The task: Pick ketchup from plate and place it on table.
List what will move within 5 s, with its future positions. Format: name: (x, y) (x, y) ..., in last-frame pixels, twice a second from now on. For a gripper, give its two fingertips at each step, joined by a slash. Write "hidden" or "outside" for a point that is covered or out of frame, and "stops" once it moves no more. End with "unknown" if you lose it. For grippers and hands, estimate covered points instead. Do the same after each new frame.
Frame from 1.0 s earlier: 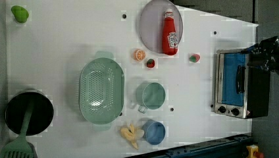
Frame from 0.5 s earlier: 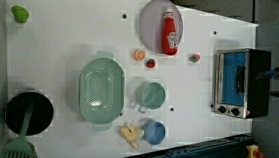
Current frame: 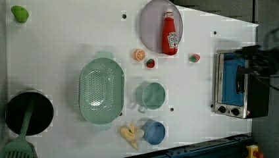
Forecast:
red ketchup bottle: (170, 34) (170, 34) (170, 34) (170, 34) (169, 31) (167, 30) (168, 28) (188, 27) (220, 26) (221, 39) (207, 58)
black robot gripper: (224, 56)/(238, 71) (187, 63)/(202, 69) (178, 54)/(192, 57) (169, 42)/(184, 45) (163, 42)/(179, 45) (160, 43)/(172, 44) (162, 41)/(172, 42) (180, 39)/(191, 41) (210, 38)/(222, 41) (210, 50)/(223, 53) (197, 69)/(209, 71)

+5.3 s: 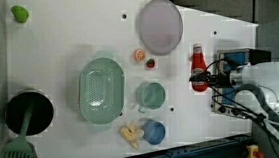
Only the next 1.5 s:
red ketchup bottle: (199, 69) (192, 71) (186, 72) (182, 73)
black robot gripper: (190, 79)/(201, 81) (192, 74)/(204, 78) (194, 68)/(207, 75) (196, 65)/(208, 73)

